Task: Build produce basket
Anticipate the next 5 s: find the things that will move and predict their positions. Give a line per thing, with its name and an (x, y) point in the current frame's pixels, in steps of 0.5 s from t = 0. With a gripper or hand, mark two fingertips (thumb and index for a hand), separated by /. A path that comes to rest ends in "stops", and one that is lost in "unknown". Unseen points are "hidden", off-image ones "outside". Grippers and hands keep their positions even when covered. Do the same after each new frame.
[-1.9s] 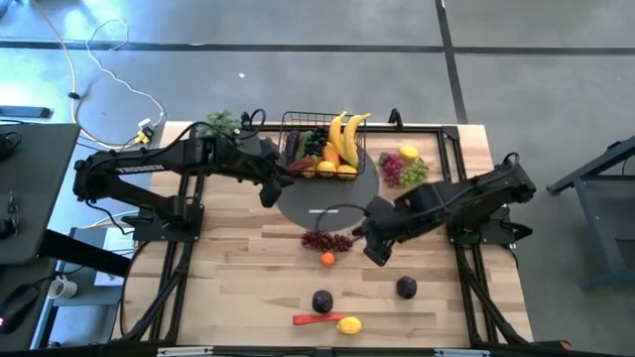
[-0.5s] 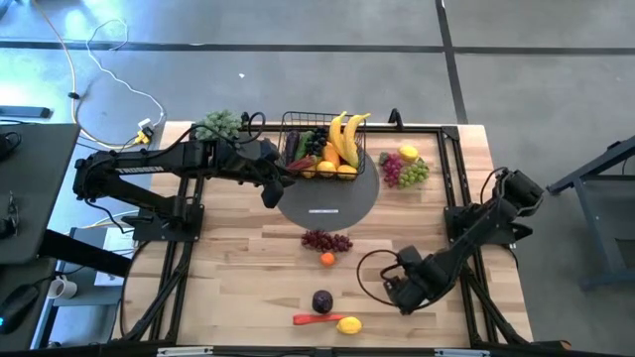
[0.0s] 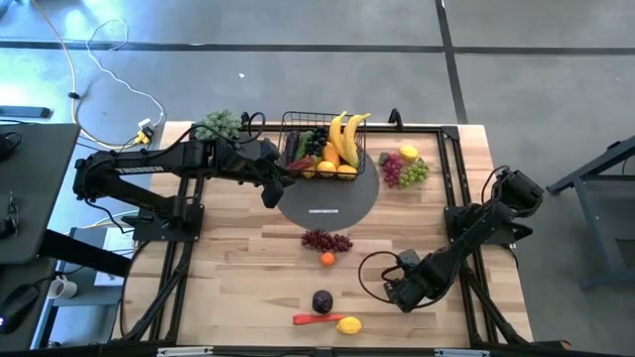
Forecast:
robot's left gripper: (291, 174)/(295, 182) (290, 170)/(294, 178) (284, 147)/(289, 154) (276, 131)/(282, 138) (272, 120)/(278, 126) (272, 120)/(279, 126) (273, 121)/(279, 127) (276, 124)/(282, 131) (277, 128)/(287, 139) (289, 151)/(295, 166) (295, 198)/(296, 215)
robot's right gripper: (400, 290)/(417, 284) (402, 288)/(411, 285) (377, 251)/(385, 248) (348, 206)/(355, 204) (339, 164)/(345, 161) (340, 149)/(347, 146) (338, 159)/(345, 155) (339, 160)/(349, 153) (340, 157)/(351, 150) (346, 155)/(358, 149) (346, 176)/(356, 168)

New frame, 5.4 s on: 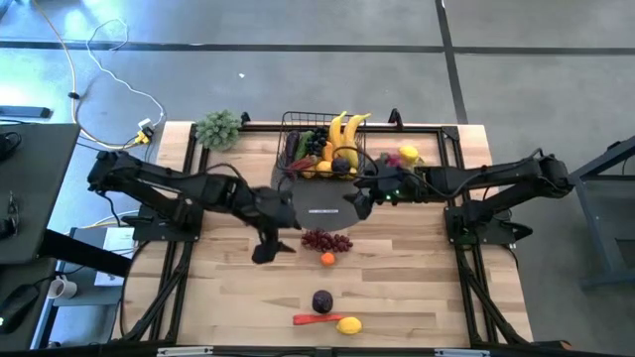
small orange: (327, 259) (327, 259) (327, 259) (327, 259) (328, 260) (328, 261) (327, 261) (326, 259) (326, 225) (327, 182) (328, 155)
robot's left gripper: (301, 230)/(295, 251) (312, 252)/(301, 273) (316, 246)/(304, 265) (324, 248)/(314, 266) (331, 254)/(321, 272) (331, 256)/(321, 273) (329, 256)/(321, 272) (325, 259)/(320, 267) (326, 244)/(322, 253) (329, 186)/(329, 197) (325, 145)/(327, 155)
robot's right gripper: (344, 195)/(353, 184) (345, 199)/(354, 189) (346, 191)/(357, 185) (348, 189)/(360, 184) (348, 189)/(360, 184) (348, 189)/(360, 184) (348, 189)/(360, 185) (349, 189)/(361, 185) (358, 191)/(371, 188) (365, 186)/(379, 184) (367, 180)/(381, 177)

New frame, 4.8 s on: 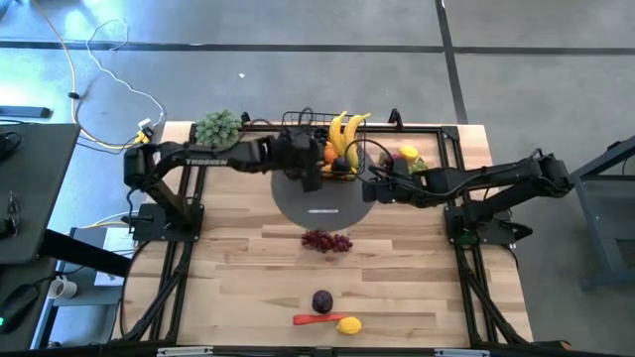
robot's left gripper: (327, 153)/(329, 163) (327, 153)/(328, 162) (327, 154)/(328, 164) (326, 152)/(328, 167) (326, 143)/(328, 159) (315, 141)/(317, 158) (301, 160)/(303, 177) (288, 179)/(291, 196) (284, 170)/(288, 187) (281, 147)/(289, 162) (276, 136)/(285, 150)
robot's right gripper: (366, 182)/(381, 180) (367, 180)/(381, 177) (366, 182)/(380, 179) (363, 187)/(377, 183) (362, 195)/(376, 190) (357, 200)/(373, 190) (356, 202)/(374, 193) (360, 202)/(378, 193) (376, 178)/(397, 166) (394, 159)/(411, 145) (403, 149)/(418, 135)

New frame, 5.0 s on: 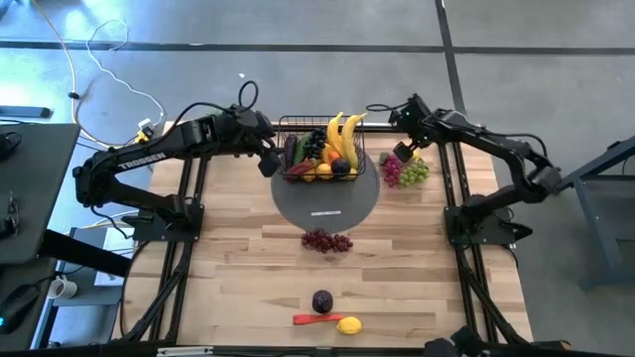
yellow lemon: (408, 154) (408, 154) (408, 154) (409, 152) (409, 137) (391, 126) (366, 137) (353, 153) stops
robot's left gripper: (276, 136)/(285, 150) (273, 132)/(283, 145) (273, 131)/(283, 144) (273, 131)/(283, 144) (273, 131)/(283, 144) (273, 131)/(282, 145) (273, 131)/(282, 145) (273, 132)/(282, 146) (273, 132)/(282, 146) (271, 132)/(280, 145) (266, 124)/(277, 137)
robot's right gripper: (403, 149)/(418, 135) (405, 157)/(418, 142) (404, 160)/(415, 148) (408, 158)/(414, 152) (410, 147)/(416, 144) (390, 127)/(397, 124) (362, 142)/(368, 139) (350, 161)/(356, 158) (346, 167)/(355, 162) (348, 158)/(359, 153) (352, 148)/(362, 142)

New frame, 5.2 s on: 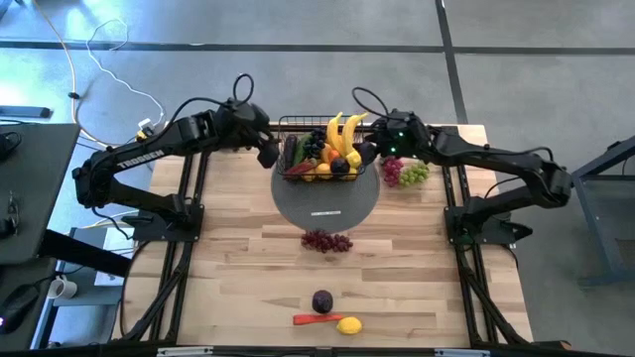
dark red grape bunch: (326, 242) (326, 242) (326, 242) (326, 242) (326, 242) (326, 242) (326, 242) (326, 240) (320, 229) (312, 198) (304, 160)
robot's left gripper: (271, 127)/(281, 140) (286, 154)/(292, 170) (304, 187)/(304, 205) (317, 206)/(315, 223) (323, 223)/(320, 239) (322, 231)/(318, 247) (321, 237)/(320, 242) (321, 237)/(320, 237) (320, 229)/(320, 229) (319, 201)/(319, 201) (305, 143)/(305, 143)
robot's right gripper: (353, 145)/(363, 139) (354, 147)/(364, 141) (356, 158)/(366, 152) (360, 171)/(371, 165) (361, 174)/(371, 168) (361, 174)/(372, 168) (362, 174)/(373, 168) stops

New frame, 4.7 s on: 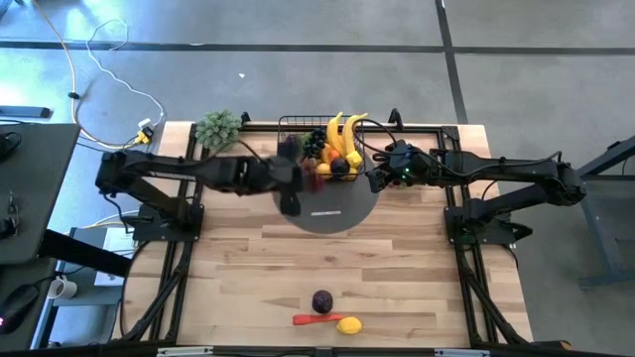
dark red grape bunch: (310, 181) (300, 146) (296, 147) stops
human hand: outside outside (241, 343)/(235, 340) (241, 338)/(235, 330) (240, 331)/(230, 323) (231, 344)/(224, 331) outside outside outside outside outside
robot's left gripper: (314, 176)/(314, 176) (302, 133)/(302, 133) (299, 135)/(299, 135) (296, 133)/(297, 135) (296, 121)/(298, 130) (292, 116)/(296, 126) (282, 125)/(287, 135) (275, 161)/(278, 172) (275, 179)/(277, 190) (276, 196)/(278, 207) (275, 196)/(279, 206)
robot's right gripper: (366, 173)/(378, 167) (367, 171)/(379, 165) (369, 165)/(381, 160) (369, 163)/(381, 159) (368, 164)/(381, 160) (367, 166)/(386, 161) (359, 185)/(377, 180) (345, 214)/(361, 207) (338, 264)/(348, 249) (338, 307)/(342, 284) (348, 329)/(343, 297)

